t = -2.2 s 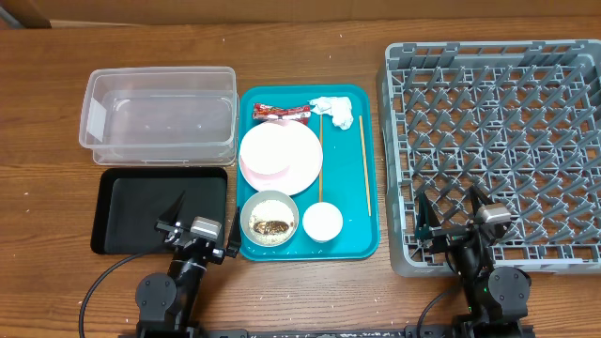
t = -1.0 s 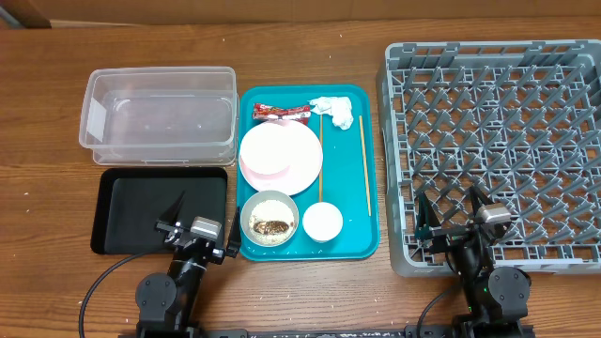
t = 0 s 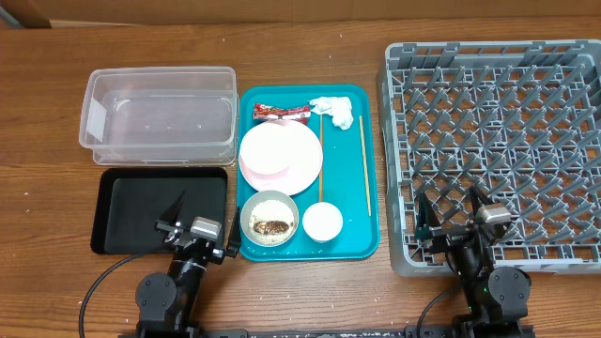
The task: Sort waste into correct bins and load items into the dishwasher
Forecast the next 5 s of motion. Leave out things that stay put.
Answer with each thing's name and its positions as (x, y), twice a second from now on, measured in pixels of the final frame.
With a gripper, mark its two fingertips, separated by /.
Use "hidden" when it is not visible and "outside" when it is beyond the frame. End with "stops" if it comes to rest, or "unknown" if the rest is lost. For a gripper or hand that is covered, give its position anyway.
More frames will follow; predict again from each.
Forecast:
white cup: (322, 222) (322, 222) (322, 222) (322, 222) (322, 222) (321, 218) (318, 201) (318, 173) (317, 177) (324, 176) (373, 182)
robot's left gripper: (187, 193)/(237, 208) (220, 194)/(264, 224) (237, 201)/(275, 244) (234, 169)/(272, 193) (271, 184)/(306, 193) (287, 206)/(322, 214) (302, 215)/(302, 215) (306, 166)/(306, 166) (313, 171)/(313, 171) (315, 171)/(313, 173) (300, 180)/(317, 180)
robot's right gripper: (423, 192)/(471, 185) (412, 197)/(457, 185) (414, 210)/(458, 193) (413, 182)/(458, 172) (408, 190)/(451, 180) (407, 187)/(449, 184) (406, 189)/(448, 187) (387, 190)/(412, 172) (344, 207)/(350, 178) (322, 196)/(326, 175) (378, 198)/(404, 192)

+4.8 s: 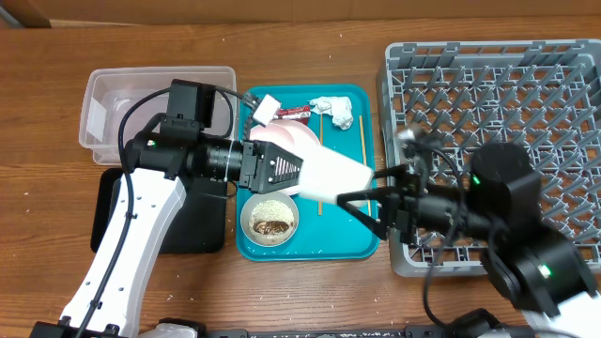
white cup: (334, 175) (432, 192) (421, 209) stops
grey bowl: (269, 218) (269, 218) (269, 218) (269, 218) (269, 218) (269, 212) (210, 200) (195, 194) (185, 185) (184, 177) (200, 178)
white rice: (270, 221) (270, 221) (270, 221) (270, 221) (270, 221) (269, 216) (208, 204) (187, 210) (180, 213) stops
brown food scrap: (270, 227) (270, 227) (270, 227) hidden (270, 227) hidden (207, 209) hidden hidden (161, 212) (161, 212)
red wrapper: (282, 114) (282, 114) (282, 114) (282, 114) (282, 114) (278, 95) stops
pale pink plate: (281, 158) (281, 158) (281, 158) (281, 158) (281, 158) (285, 141) stops
robot's left gripper: (312, 170)/(316, 174) (294, 181)/(316, 181) (287, 194)/(311, 197) (260, 205)/(306, 216) (287, 211)/(310, 214) (295, 218)/(296, 218) (244, 191)/(244, 191) (197, 193)/(197, 193) (174, 174)/(174, 174) (172, 172)/(172, 172) (192, 180)/(192, 179)
robot's right gripper: (341, 197)/(356, 181) (426, 209)/(459, 216) (409, 217)/(454, 226) (411, 154)/(463, 166) (413, 172)/(465, 183) (406, 173)/(458, 184) stops

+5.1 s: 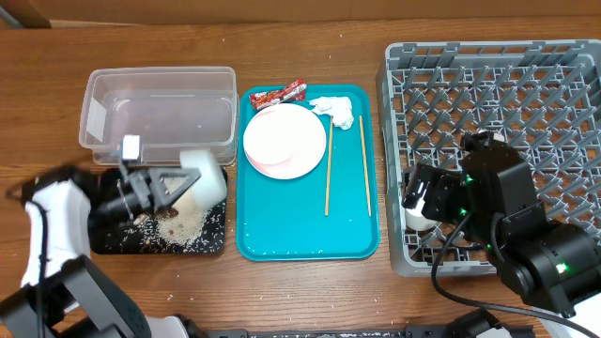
grey bowl: (204, 178) (304, 136) (437, 115) (442, 128) (440, 124) (439, 125) stops
robot's left gripper: (199, 170)/(199, 170) (318, 121)/(318, 121) (439, 120)/(439, 120) (442, 134)/(442, 134) (434, 118)/(434, 118) (448, 127)/(448, 127) (427, 124)/(441, 110) (348, 115)/(383, 105) (281, 88)/(325, 97) (266, 84)/(295, 88) (283, 100)/(286, 100)
robot's right gripper: (406, 173)/(458, 184) (414, 161)/(466, 174) (410, 177)/(461, 183) (408, 188)/(459, 192) (408, 188)/(459, 192) (409, 192)/(460, 196) (409, 192)/(460, 196) (409, 193)/(460, 196) (409, 193)/(460, 196) (408, 192)/(459, 196) (400, 192)/(450, 197)

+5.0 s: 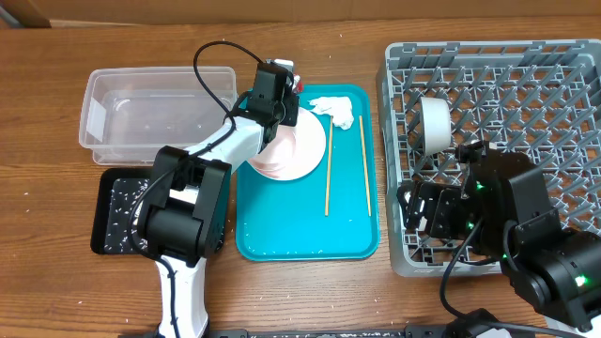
red wrapper: (278, 95) hidden hidden hidden (203, 123) hidden hidden (203, 123) stops
crumpled white napkin: (333, 111) (333, 111) (333, 111) hidden hidden hidden (260, 114) (219, 112) hidden hidden (184, 127)
robot's left gripper: (283, 99)/(287, 100) (271, 87)/(272, 87) (197, 93)/(241, 88) (326, 78)/(356, 95) (344, 109)/(354, 116) (346, 98)/(346, 98) (219, 113)/(219, 113) (171, 111)/(219, 104) (174, 139)/(225, 135) (193, 177)/(250, 180) (173, 150)/(233, 154)

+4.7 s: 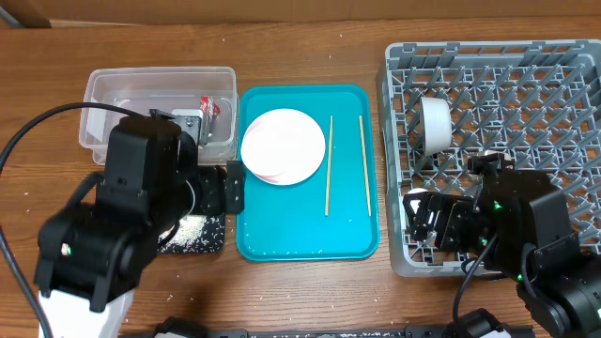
wooden chopstick: (329, 166) (329, 166) (329, 166) (329, 166) (329, 166) (329, 166) (329, 166) (329, 166) (333, 168) (347, 147) (391, 88)
robot's left gripper: (186, 169)/(244, 171) (165, 172)/(222, 176) (184, 191)/(234, 199) (195, 198)/(241, 205) stops
robot's right gripper: (406, 200)/(458, 205) (406, 200)/(458, 205) (406, 200)/(458, 205) (406, 200)/(458, 205) (406, 200)/(458, 205) (392, 174)/(439, 179) (375, 177)/(414, 180) (322, 178)/(349, 176) (326, 185)/(343, 186) (346, 181)/(346, 181) (397, 130)/(398, 130)

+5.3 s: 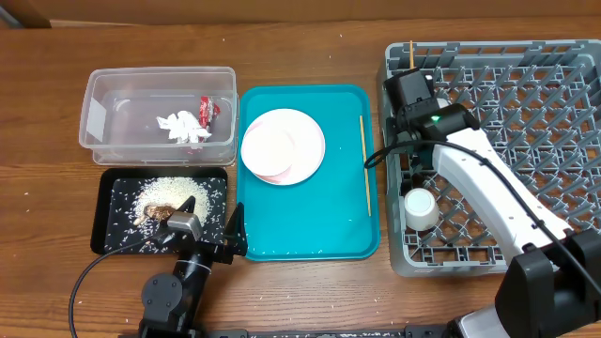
wooden chopstick: (411, 97) (408, 134) stops
wooden chopstick: (365, 165) (365, 165) (365, 165) (361, 165) (354, 166) (374, 137) (395, 107) hidden (408, 135) stops
robot's right gripper: (412, 133)/(417, 132) (362, 151)/(383, 146) (354, 176)/(374, 173) (355, 177)/(370, 175) (360, 184)/(361, 184) (382, 124)/(383, 124) (398, 142)/(412, 140) (323, 142)/(347, 138) (292, 154)/(313, 155) (293, 159)/(305, 160) (315, 146)/(316, 146)

